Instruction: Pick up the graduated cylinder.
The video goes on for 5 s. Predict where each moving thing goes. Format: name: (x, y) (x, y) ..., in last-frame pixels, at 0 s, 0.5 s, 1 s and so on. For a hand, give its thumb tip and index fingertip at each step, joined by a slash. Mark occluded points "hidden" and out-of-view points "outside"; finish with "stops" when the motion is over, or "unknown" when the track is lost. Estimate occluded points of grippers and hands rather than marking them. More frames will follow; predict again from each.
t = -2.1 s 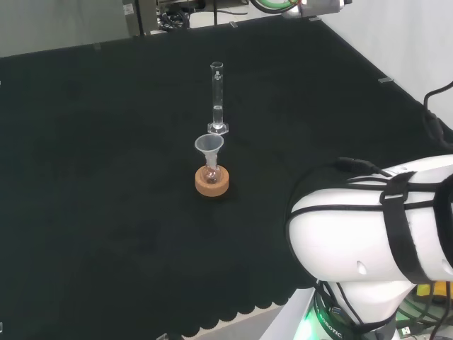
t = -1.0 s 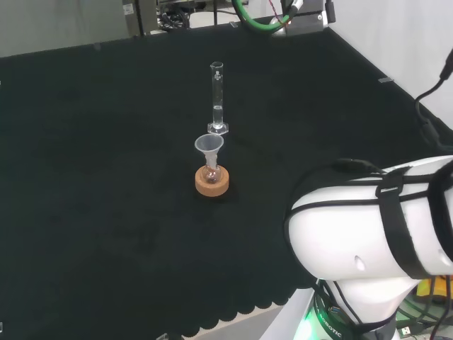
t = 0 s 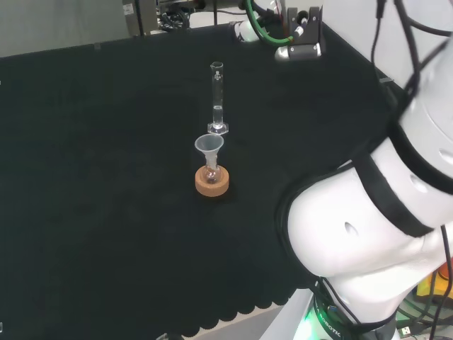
five-fingered robot hand: (232, 27)/(240, 4) (234, 29)/(240, 4) (231, 36)/(234, 9) (228, 55)/(231, 25) (239, 81)/(239, 50) (236, 90)/(233, 60) (230, 94)/(224, 66) (226, 96)/(219, 69) (223, 96)/(216, 71) (220, 96)/(214, 73) (225, 94)/(218, 71)

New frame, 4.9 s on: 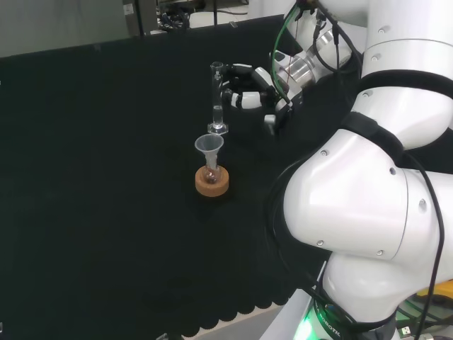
clear graduated cylinder: (217, 99) (217, 99) (217, 99) (217, 99) (217, 99) (217, 99) (217, 99) (217, 99) (219, 99) (213, 95) (215, 89)
five-fingered robot hand: (225, 93)/(219, 71) (222, 95)/(215, 71) (218, 97)/(210, 73) (213, 99)/(205, 75) (210, 100)/(202, 79) (208, 101)/(201, 83) (208, 102)/(201, 86) (211, 101)/(202, 88) (210, 99)/(207, 90) (203, 96)/(201, 86) (205, 92)/(203, 81)

